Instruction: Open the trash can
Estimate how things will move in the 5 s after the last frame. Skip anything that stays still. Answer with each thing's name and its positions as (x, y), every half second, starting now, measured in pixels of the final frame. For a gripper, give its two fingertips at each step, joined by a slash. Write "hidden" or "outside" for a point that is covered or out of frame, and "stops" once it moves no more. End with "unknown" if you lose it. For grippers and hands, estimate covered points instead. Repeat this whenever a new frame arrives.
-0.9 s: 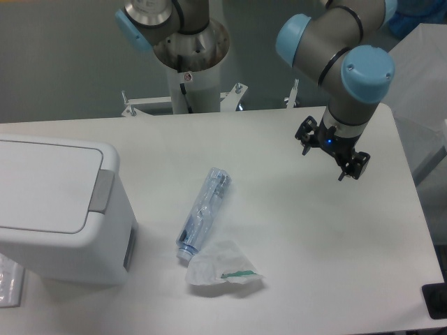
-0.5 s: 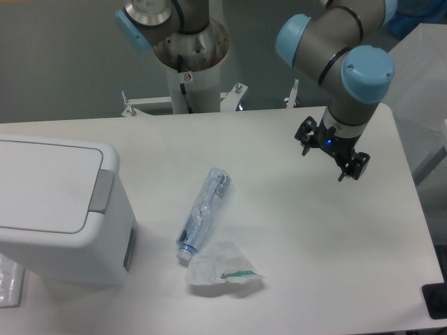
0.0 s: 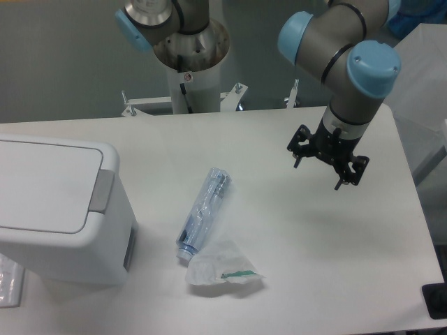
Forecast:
white trash can lid: (43, 186) (43, 186) (43, 186) (43, 186) (43, 186) (43, 186) (43, 186) (43, 186) (41, 183) (33, 175) hidden
gripper: (335, 187)/(298, 166) (334, 191)/(289, 180) (291, 217)/(241, 209) (220, 219)/(165, 205) (165, 201)/(112, 186) (149, 202)/(95, 187) (150, 203)/(96, 189) (154, 205)/(101, 192) (153, 209)/(102, 197) (150, 208)/(97, 197) (151, 206)/(95, 194)

